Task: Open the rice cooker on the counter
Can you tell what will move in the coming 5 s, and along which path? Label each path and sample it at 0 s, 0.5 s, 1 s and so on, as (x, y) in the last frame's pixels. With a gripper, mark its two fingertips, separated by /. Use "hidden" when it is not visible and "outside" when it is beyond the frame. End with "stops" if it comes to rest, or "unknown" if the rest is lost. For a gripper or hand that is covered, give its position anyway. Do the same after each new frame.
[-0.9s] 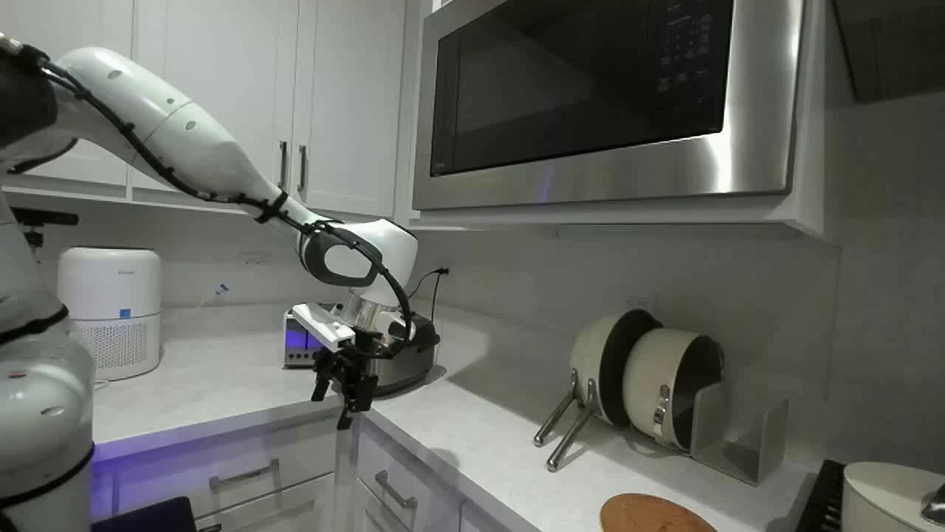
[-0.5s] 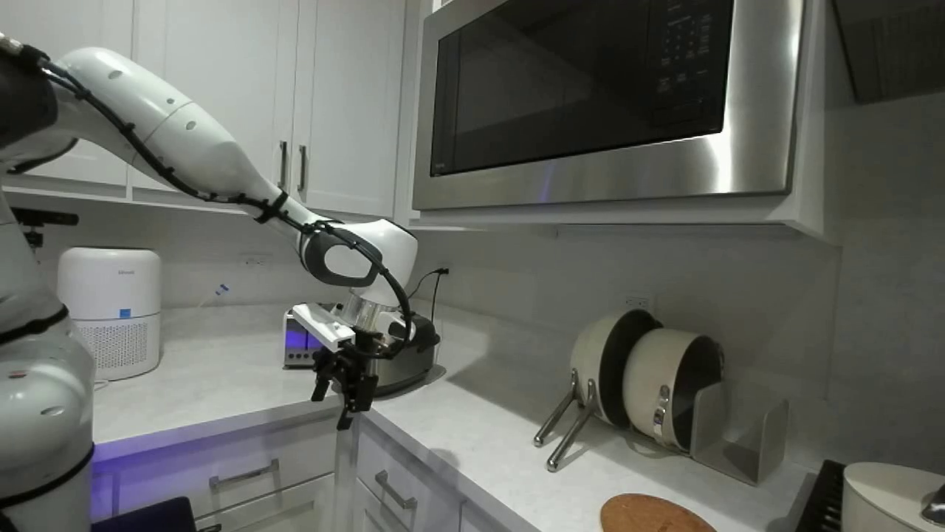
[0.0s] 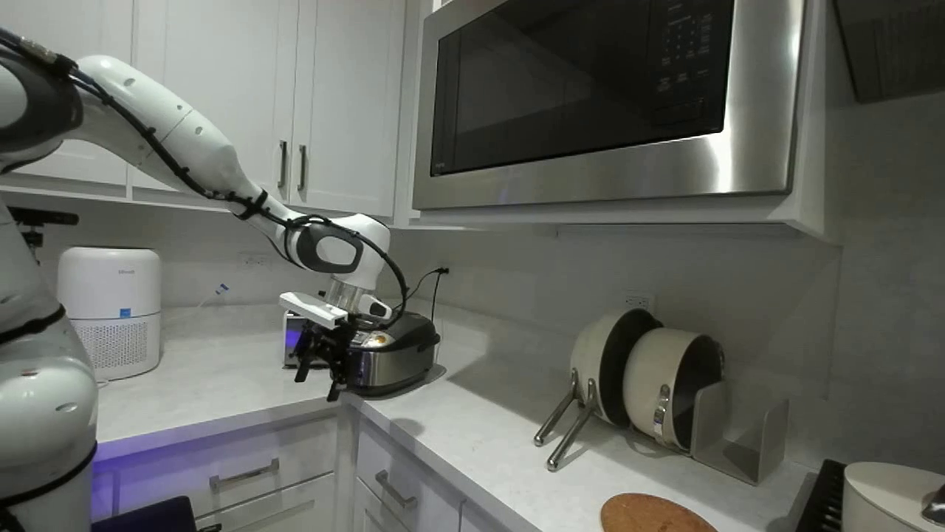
gripper: (333, 400)/(302, 383) (311, 365)/(274, 359) (323, 341)/(288, 347) (336, 330)/(305, 337) (352, 318)/(327, 324) (356, 311)/(348, 314) (361, 319)/(361, 319) (372, 321)/(371, 321) stops

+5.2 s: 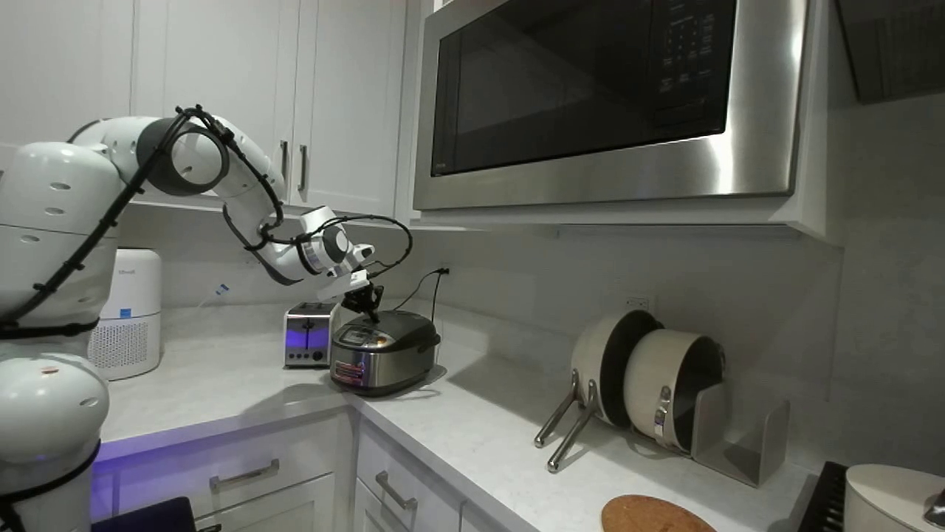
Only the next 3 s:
rice cooker lid: (391, 324) (391, 316) (392, 308) (395, 304) (398, 300) stops
gripper: (376, 318)/(375, 319) (377, 312)/(377, 312) (378, 286)/(378, 286) (373, 265)/(373, 265) (362, 258)/(362, 258) (341, 256)/(339, 257) (343, 238)/(321, 240)

